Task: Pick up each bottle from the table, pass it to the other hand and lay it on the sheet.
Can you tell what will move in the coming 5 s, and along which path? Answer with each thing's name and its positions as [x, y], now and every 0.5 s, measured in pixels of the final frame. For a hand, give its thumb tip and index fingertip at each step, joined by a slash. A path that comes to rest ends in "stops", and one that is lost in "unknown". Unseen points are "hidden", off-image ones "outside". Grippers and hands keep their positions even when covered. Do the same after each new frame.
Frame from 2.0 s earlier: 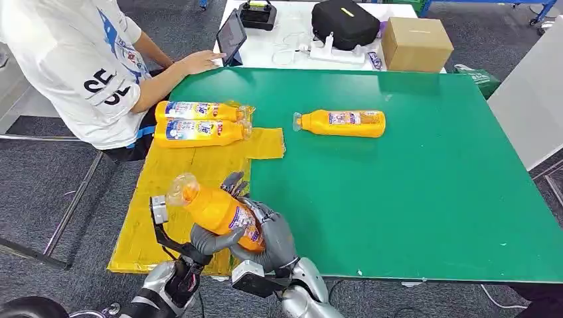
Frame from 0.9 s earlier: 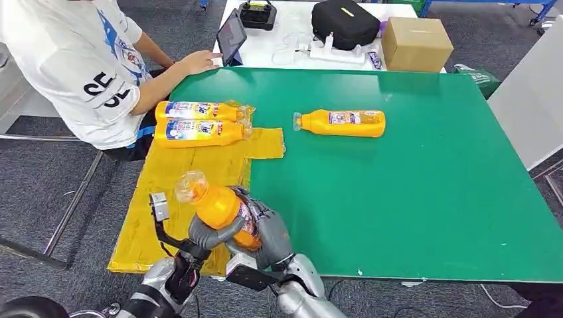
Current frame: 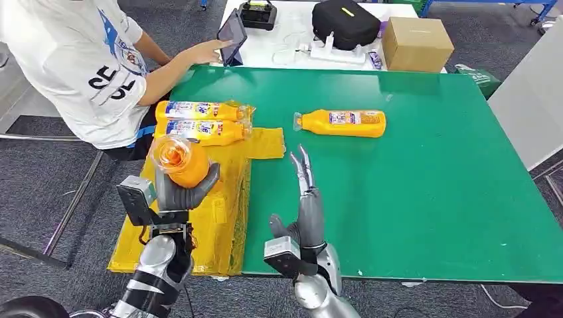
orange detergent bottle: [184, 163] [201, 161] [203, 174] [200, 184] [201, 186] [201, 186] [200, 179] [198, 164] [196, 157] stops
orange detergent bottle: [341, 123] [341, 123] [351, 133] [359, 192] [358, 226] [355, 223] [354, 221] [354, 221] [354, 219] [354, 206] [356, 199]
left robot hand: [216, 165]/[164, 158] [216, 171]/[204, 147] [211, 187]/[220, 159] [208, 196]/[217, 168] [195, 184]/[198, 155] [174, 163]/[167, 135] [163, 163]/[134, 133] [172, 188]/[110, 151] [188, 190]/[126, 152] [201, 189]/[146, 151] [210, 188]/[160, 150]
right robot hand: [274, 217]/[292, 154] [324, 209]/[358, 132] [331, 190]/[393, 124] [311, 177]/[384, 125] [296, 178]/[361, 129] [283, 186]/[334, 134] [296, 200]/[328, 151] [341, 220]/[350, 179] [353, 221]/[364, 182] [359, 218]/[370, 184] [366, 219]/[378, 190]
human hand on the left: [220, 60]/[233, 42] [251, 66]/[264, 63] [311, 111]/[308, 120] [334, 193]/[321, 204] [283, 205]/[274, 216] [207, 167]/[200, 181] [163, 143]/[161, 159] [166, 128]/[170, 142] [170, 70]/[177, 74] [202, 61]/[211, 53] [220, 56]/[229, 41]

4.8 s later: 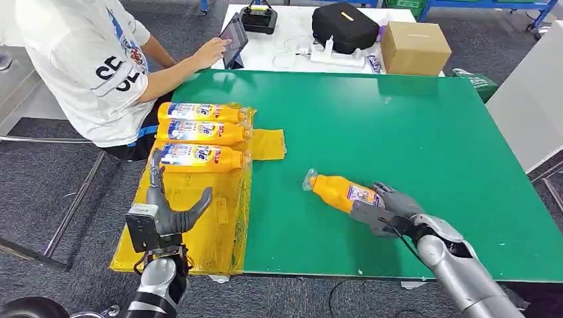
orange detergent bottle: [354, 198] [359, 202] [341, 146] [352, 152] [285, 185] [251, 195] [235, 200] [227, 206] [226, 206] [194, 173] [189, 175]
left robot hand: [209, 188]/[157, 150] [212, 188]/[163, 148] [224, 195]/[184, 157] [247, 204]/[221, 155] [256, 213]/[234, 162] [262, 223]/[236, 186] [257, 224]/[237, 190] [251, 220]/[241, 183] [249, 219]/[246, 191] [221, 182]/[174, 170] [202, 187]/[182, 152]
right robot hand: [362, 216]/[374, 185] [370, 222]/[385, 196] [346, 180]/[371, 138] [344, 184]/[384, 145] [286, 220]/[312, 179] [260, 234]/[278, 190] [251, 238]/[262, 195] [241, 241]/[251, 197] [239, 243]/[253, 198] [252, 235]/[259, 177] [351, 217]/[372, 142]
human hand on the left: [221, 55]/[231, 40] [219, 57]/[225, 43] [211, 60]/[217, 52] [210, 60]/[215, 54] [210, 60]/[215, 55] [209, 58]/[213, 55] [203, 56]/[208, 56] [195, 56]/[200, 62] [194, 59]/[200, 63] [190, 50]/[196, 58] [181, 47]/[187, 56]

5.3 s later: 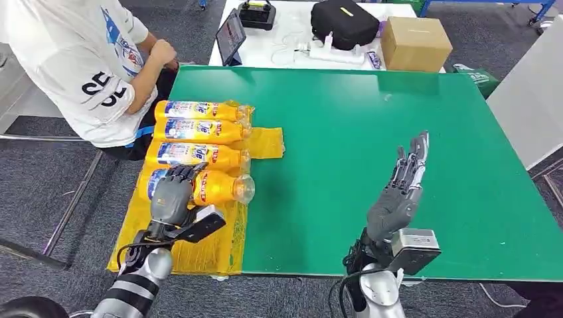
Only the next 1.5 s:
orange detergent bottle: [194, 186] [200, 192] [206, 197] [212, 203]
left robot hand: [195, 202]/[205, 163] [206, 208]/[210, 166] [218, 213]/[216, 169] [229, 219]/[221, 172]
right robot hand: [376, 213]/[415, 139] [366, 211]/[399, 139] [357, 209]/[383, 140] [347, 206]/[367, 141]
human hand on the left: [169, 45]/[176, 54] [166, 47]/[173, 56] [164, 50]/[170, 58] [161, 53]/[167, 61]

